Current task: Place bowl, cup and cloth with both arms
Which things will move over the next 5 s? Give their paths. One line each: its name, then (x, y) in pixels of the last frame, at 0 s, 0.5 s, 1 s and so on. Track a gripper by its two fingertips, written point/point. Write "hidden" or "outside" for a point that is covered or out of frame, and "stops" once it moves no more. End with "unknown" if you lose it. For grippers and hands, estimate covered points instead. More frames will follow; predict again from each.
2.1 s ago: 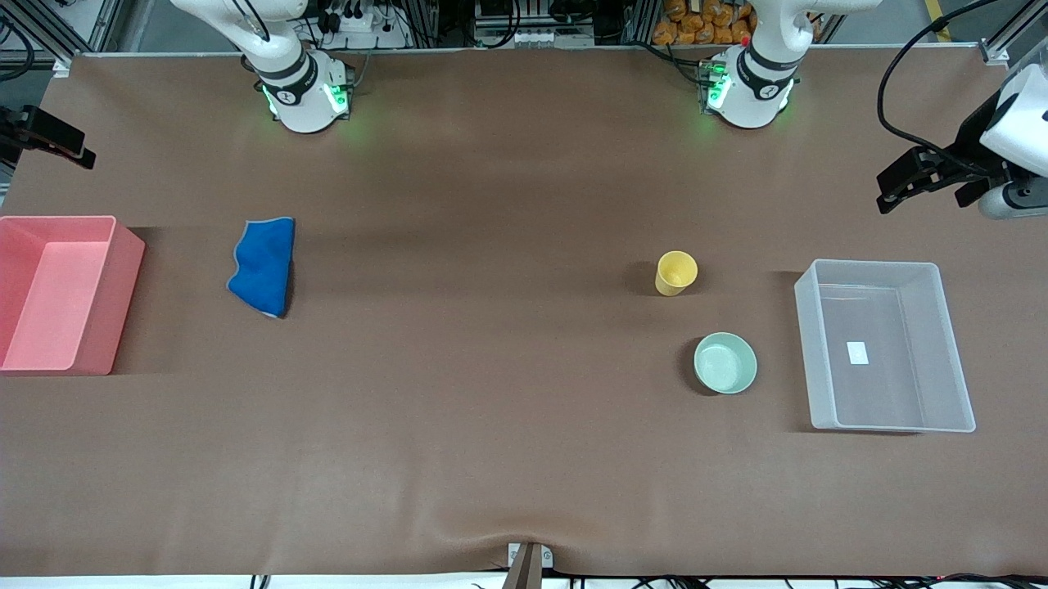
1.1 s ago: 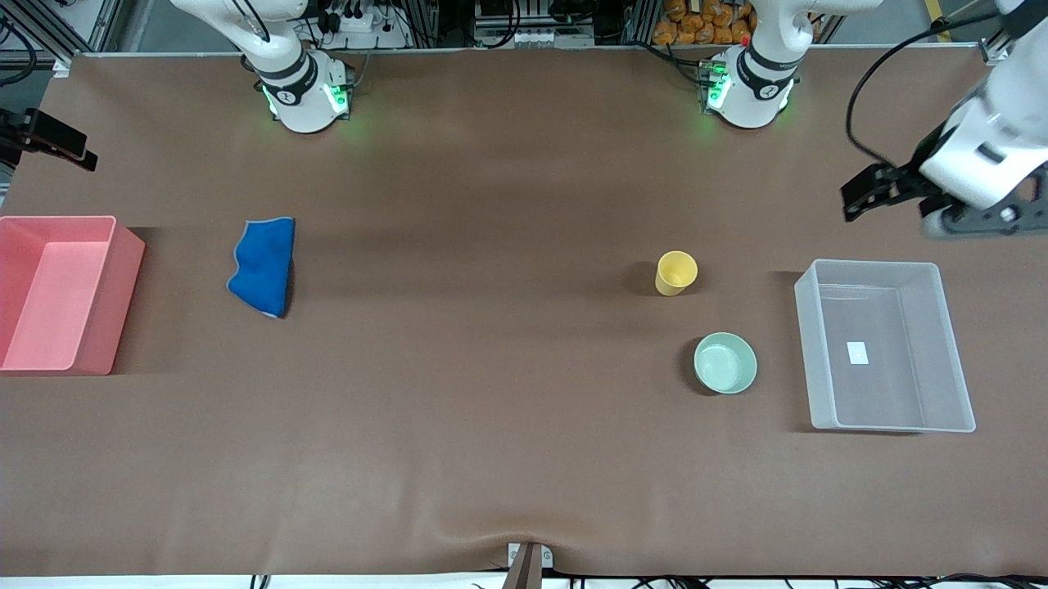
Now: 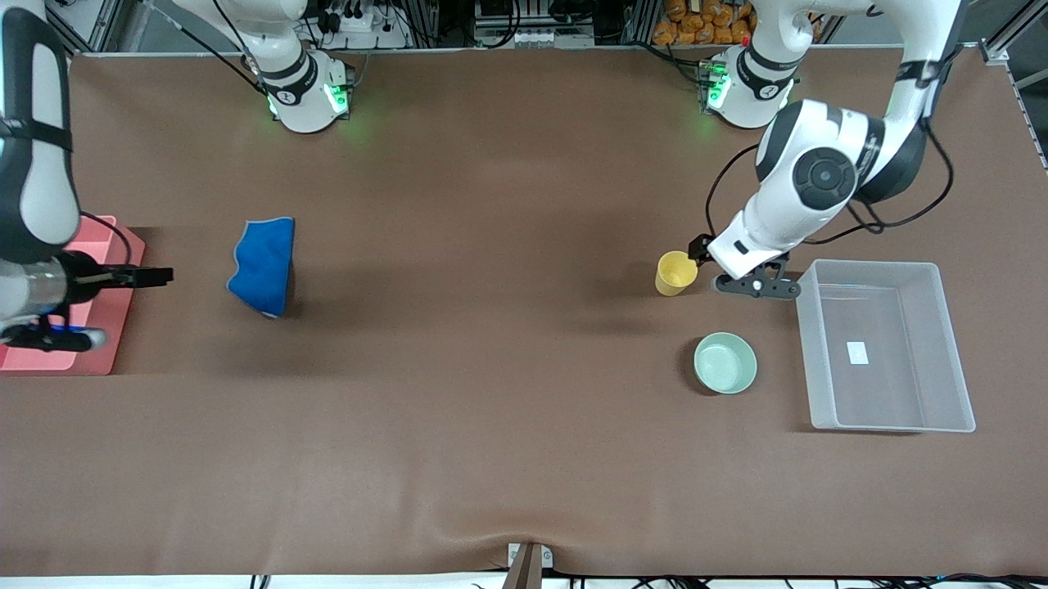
yellow cup: (676, 273) (676, 273) (677, 273) (712, 287) (831, 290) (870, 310) (856, 314) (853, 313) (853, 313) hidden hidden
robot's left gripper: (700, 262)/(748, 267) (681, 270)/(725, 275) (690, 275)/(702, 276) (730, 285)/(731, 285) (856, 292)/(857, 292) (902, 317)/(903, 317) (881, 321)/(882, 321) (874, 318)/(880, 320) (868, 312)/(908, 327) (765, 330)/(814, 343) (721, 365)/(765, 378)
robot's right gripper: (121, 271)/(171, 273) (204, 283)/(247, 275) (238, 273)/(276, 266) (255, 271)/(293, 263) (254, 288)/(293, 276) (253, 299)/(292, 286) (245, 307)/(285, 291) stops

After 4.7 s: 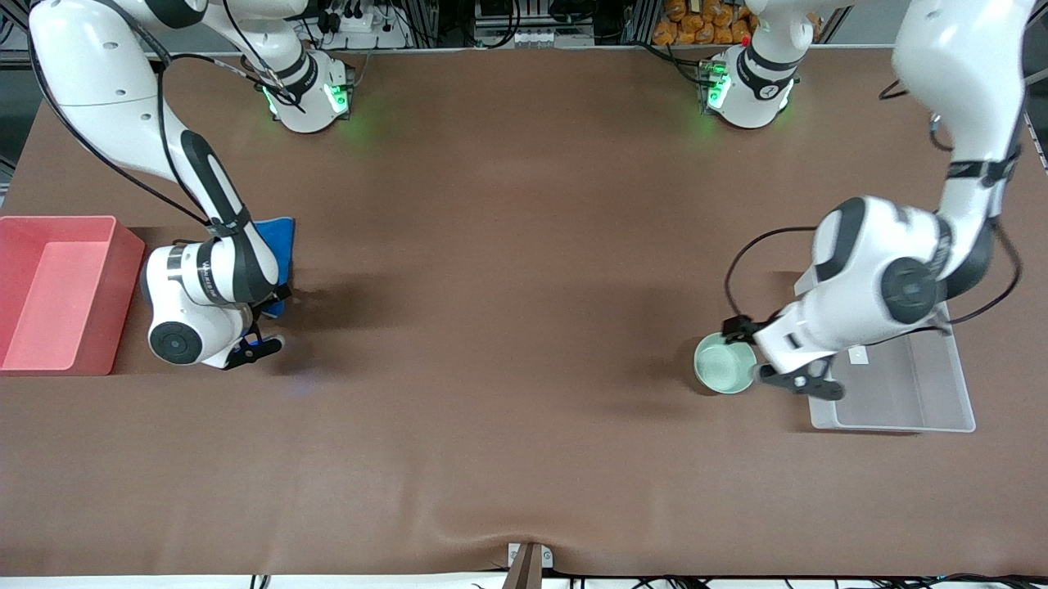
mint green bowl: (725, 363) (725, 363) (731, 369) (737, 376) (828, 365) (856, 366) (873, 368) (866, 377) stops
blue cloth: (264, 267) (264, 267) (264, 267) (265, 268) (244, 271) (151, 262) (51, 252) (67, 285) (75, 301) stops
robot's left gripper: (729, 340)/(777, 353) (727, 371)/(766, 383) (730, 375)/(742, 379) (763, 393)/(764, 394) (863, 384)/(865, 385) (899, 382)/(901, 383) (899, 387)/(903, 390) (891, 380)/(933, 404) (889, 330)/(953, 349) (904, 318)/(970, 333) (936, 288)/(1010, 300)
robot's right gripper: (243, 305)/(282, 290) (245, 304)/(283, 289) (260, 299)/(274, 294) (266, 297)/(268, 296) (238, 295)/(240, 294) (116, 269)/(118, 269) (11, 258)/(13, 257) outside/(10, 263) (54, 289)/(111, 275) (111, 235)/(174, 229) (90, 184)/(152, 184)

